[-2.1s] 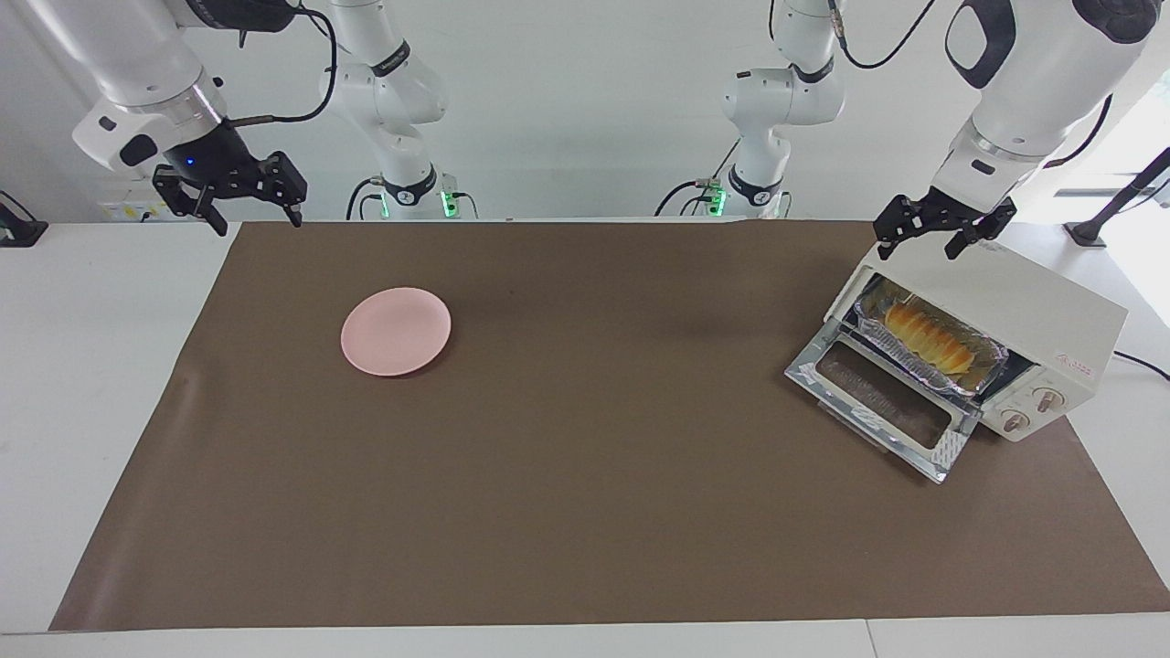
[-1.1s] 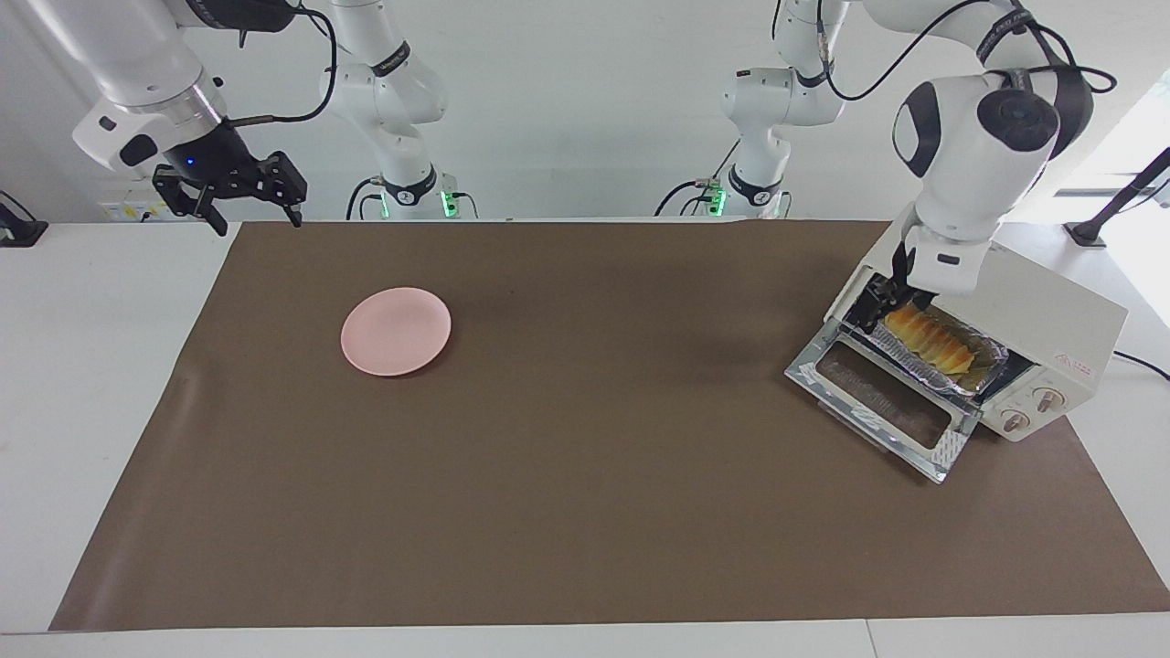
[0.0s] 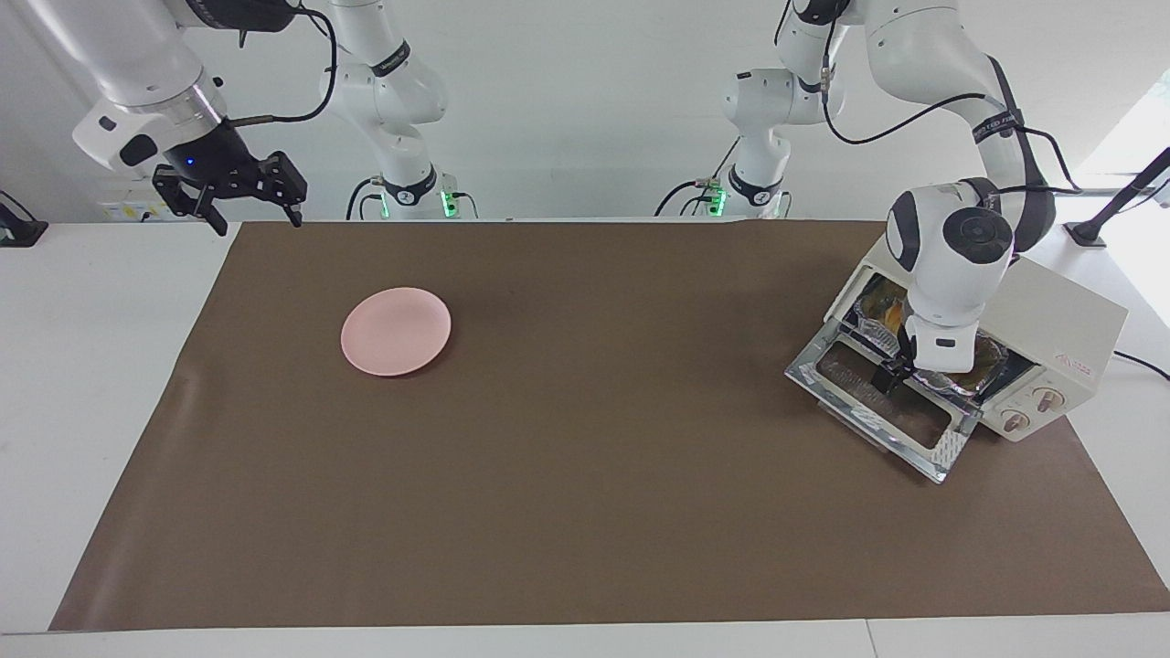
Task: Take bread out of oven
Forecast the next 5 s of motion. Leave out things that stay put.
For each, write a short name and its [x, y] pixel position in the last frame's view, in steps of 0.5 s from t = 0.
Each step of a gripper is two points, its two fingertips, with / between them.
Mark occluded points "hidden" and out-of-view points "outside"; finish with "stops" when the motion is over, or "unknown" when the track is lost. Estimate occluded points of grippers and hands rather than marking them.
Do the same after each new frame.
foil tray: [929, 340] [924, 343] [867, 358] [789, 373] [605, 369] [590, 374] stops
yellow bread loaf: [929, 338] [924, 342] [859, 353] [787, 365] [612, 364] [593, 369] stops
robot's left gripper: [890, 393]/[930, 364] [888, 391]/[909, 376] [839, 393]/[840, 392] [665, 398]/[666, 397] [567, 389]/[568, 389] [557, 399]/[584, 396] [734, 388]/[785, 363] [880, 304]/[935, 286] [891, 216]/[947, 207] [877, 220]/[935, 214] [869, 235]/[926, 228]
robot's right gripper: [226, 229]/[295, 222] [226, 229]/[295, 222] [226, 229]/[295, 222] [226, 229]/[295, 222] [226, 229]/[295, 222] [226, 229]/[295, 222] [228, 228]/[297, 220] [234, 222]/[302, 214] [255, 223]/[322, 213] [401, 278]/[461, 267] [513, 355]/[564, 346]

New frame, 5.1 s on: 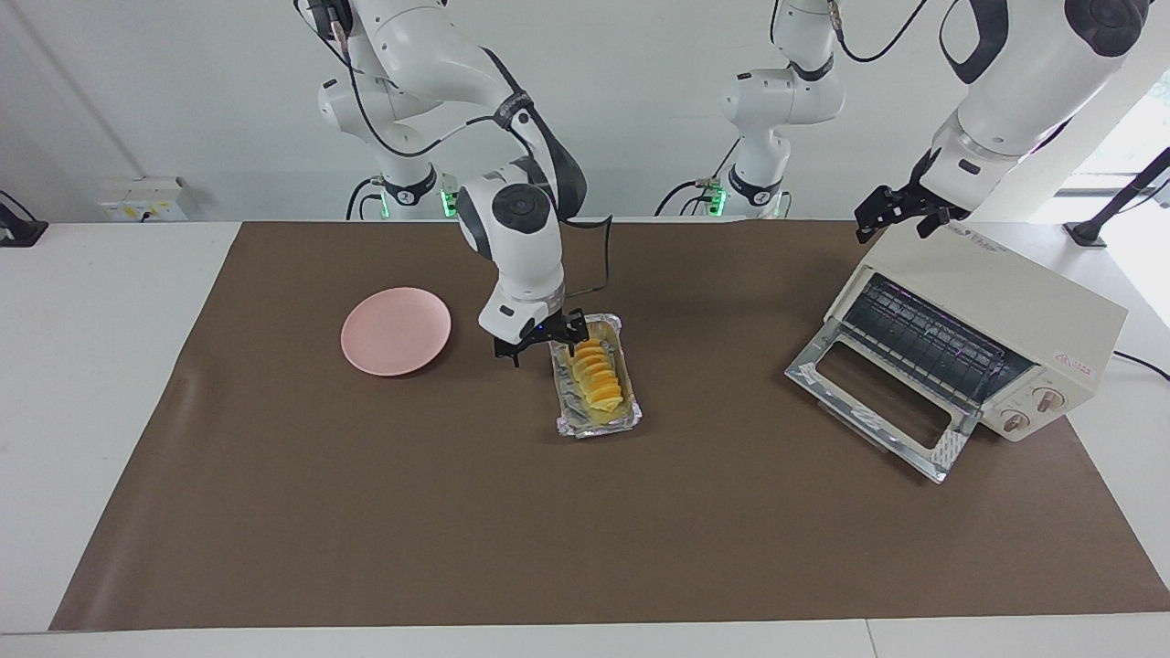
foil tray: [590, 375] [590, 375] [588, 376] [580, 377] [433, 424] [376, 454] [377, 459] [377, 459] [371, 460] stops
yellow bread loaf: [592, 369] [592, 369] [590, 370] [582, 372] [439, 417] [389, 444] [391, 448] [391, 448] [387, 446] [380, 439] [371, 358]
robot's right gripper: [517, 362]/[567, 353] [527, 388]/[573, 379] [544, 390]/[554, 388] [532, 388]/[533, 388] [353, 447]/[353, 447] [343, 469]/[344, 469] [318, 456]/[362, 445] [345, 464]/[400, 450] [360, 472]/[393, 464] [367, 449]/[374, 448] [366, 351]/[373, 350]

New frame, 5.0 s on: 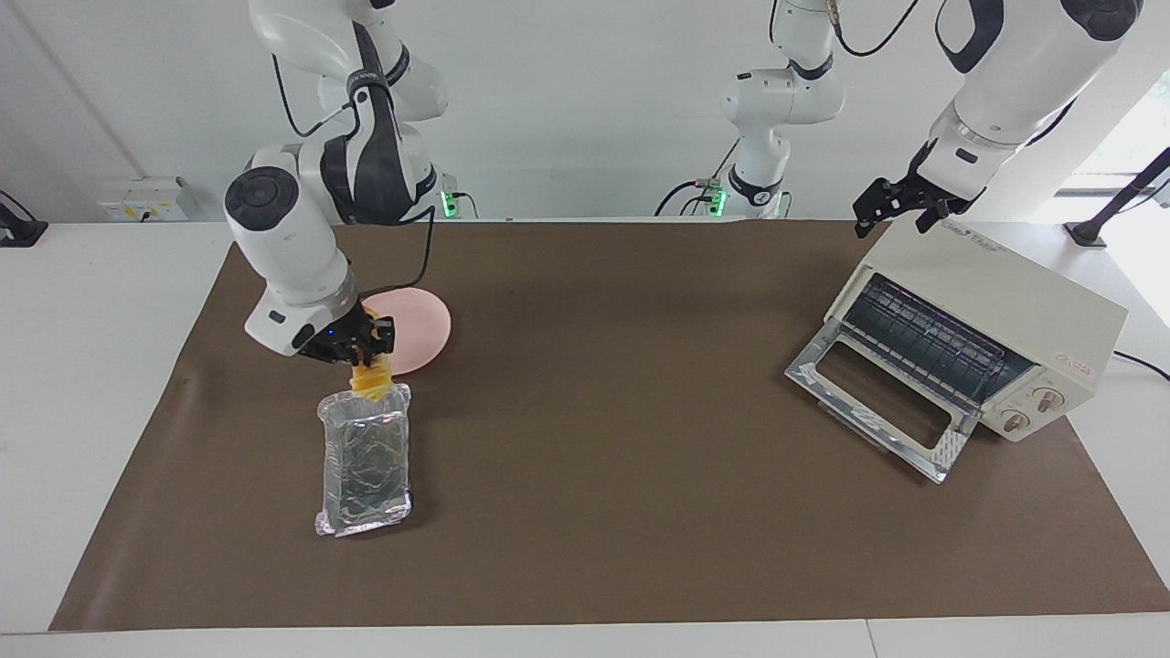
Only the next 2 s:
yellow bread loaf: [371, 358] [391, 346] [415, 331] stops
robot's right gripper: [366, 351]/[373, 350] [401, 337]/[406, 336] [404, 337]/[419, 334] [361, 311]/[416, 301] [269, 262]/[334, 252]

